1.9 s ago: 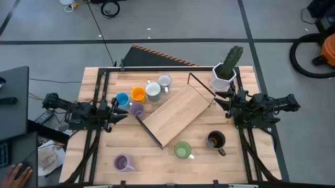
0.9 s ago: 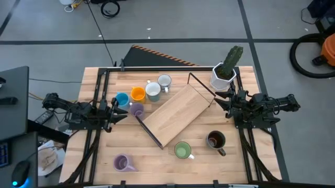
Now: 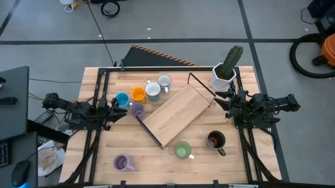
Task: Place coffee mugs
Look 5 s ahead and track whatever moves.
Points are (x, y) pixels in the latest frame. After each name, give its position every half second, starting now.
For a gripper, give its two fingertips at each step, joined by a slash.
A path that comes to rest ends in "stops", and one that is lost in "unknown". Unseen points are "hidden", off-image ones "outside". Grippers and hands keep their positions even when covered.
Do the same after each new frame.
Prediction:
pale teal mug with white interior: (153, 91) (153, 91) (153, 91) (153, 91) (153, 91) (153, 91) (153, 91) (153, 91) (154, 92) (158, 92) (167, 94)
robot's left gripper: (128, 111)/(127, 114) (118, 105)/(116, 108) (125, 101)/(125, 104) (130, 97)/(131, 99) (145, 90)/(146, 92) (152, 90)/(154, 94) (156, 91)/(156, 97) (155, 93)/(155, 97) (156, 95)/(156, 96) (157, 96)/(157, 96) (165, 97)/(165, 97)
robot's right gripper: (214, 98)/(215, 92) (214, 98)/(215, 92) (217, 95)/(217, 90) (217, 95)/(217, 90) (210, 98)/(211, 93) (206, 98)/(207, 92) (203, 102)/(204, 96) stops

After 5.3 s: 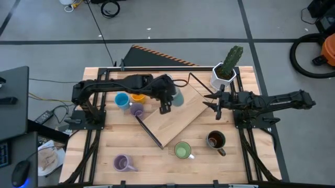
pale teal mug with white interior: (176, 97) (185, 94) (186, 90) stops
robot's left gripper: (174, 99)/(174, 99) (187, 95)/(187, 95) (186, 91)/(186, 91) (186, 91)/(186, 91) (186, 91)/(186, 92) (188, 91)/(188, 93) (189, 88)/(190, 92) (181, 83)/(181, 87) (178, 86)/(178, 91) (171, 91)/(171, 95) (164, 92)/(165, 95)
robot's right gripper: (202, 102)/(203, 96) (201, 104)/(202, 98) (201, 105)/(202, 99) (201, 106)/(202, 100) (201, 106)/(202, 100) (201, 106)/(202, 100) (201, 106)/(202, 100) (202, 107)/(203, 101) (204, 110)/(205, 105) (206, 117)/(206, 112) (199, 117)/(199, 111)

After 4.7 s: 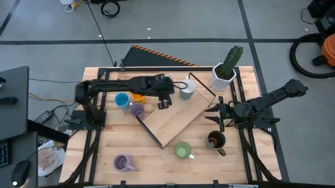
robot's left gripper: (168, 91)/(169, 94) (167, 93)/(168, 95) (168, 84)/(168, 87) (169, 82)/(170, 85) (171, 85)/(171, 88) (170, 83)/(170, 86) (166, 83)/(167, 86) (163, 81)/(164, 83) stops
robot's right gripper: (204, 117)/(204, 111) (197, 117)/(197, 112) (200, 123)/(200, 117) (203, 128)/(202, 121) (209, 132)/(207, 125) (216, 132)/(213, 123) (217, 137)/(215, 128) (220, 138)/(216, 129) (217, 139)/(214, 131) (214, 138)/(211, 132) (212, 134)/(211, 133)

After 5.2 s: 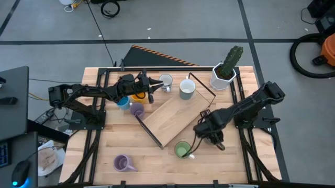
dark grey mug: (213, 137) (207, 120) (202, 105) (199, 103) (198, 101) stops
robot's right gripper: (209, 130)/(209, 129) (203, 112)/(202, 111) (197, 99)/(197, 98) (197, 97)/(196, 96) (195, 95)/(194, 92) (196, 95)/(194, 90) (199, 94)/(197, 88) (201, 93)/(199, 87) (203, 93)/(202, 86) (202, 100)/(203, 93) (199, 99)/(201, 92)

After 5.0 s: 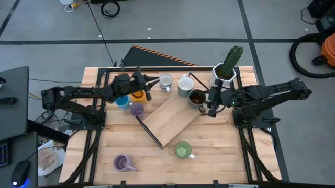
robot's left gripper: (159, 78)/(160, 80) (151, 75)/(152, 77) (146, 70)/(148, 71) (146, 70)/(148, 71) (146, 70)/(148, 71) (148, 72)/(149, 73) (146, 74)/(147, 75) (143, 81)/(146, 84) (140, 87)/(143, 90) (144, 97)/(146, 100) (142, 96)/(144, 100)
robot's right gripper: (199, 99)/(201, 92) (196, 95)/(199, 88) (198, 98)/(199, 90) (198, 99)/(199, 91) (198, 102)/(199, 95) (197, 111)/(198, 104) stops

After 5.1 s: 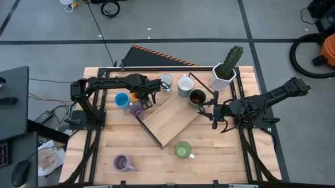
yellow mug: (138, 95) (139, 96) (139, 96) (138, 96) (137, 96) (140, 94) (148, 93) (162, 99) (167, 109) (171, 111) (176, 112)
robot's left gripper: (142, 96)/(144, 100) (139, 98)/(141, 102) (139, 96)/(141, 100) (138, 98)/(140, 102) (140, 99)/(140, 100) (142, 97)/(142, 98) (152, 94)/(152, 95) (167, 102)/(167, 103) (169, 112)/(169, 112) (167, 115)/(166, 115) (170, 115)/(169, 115)

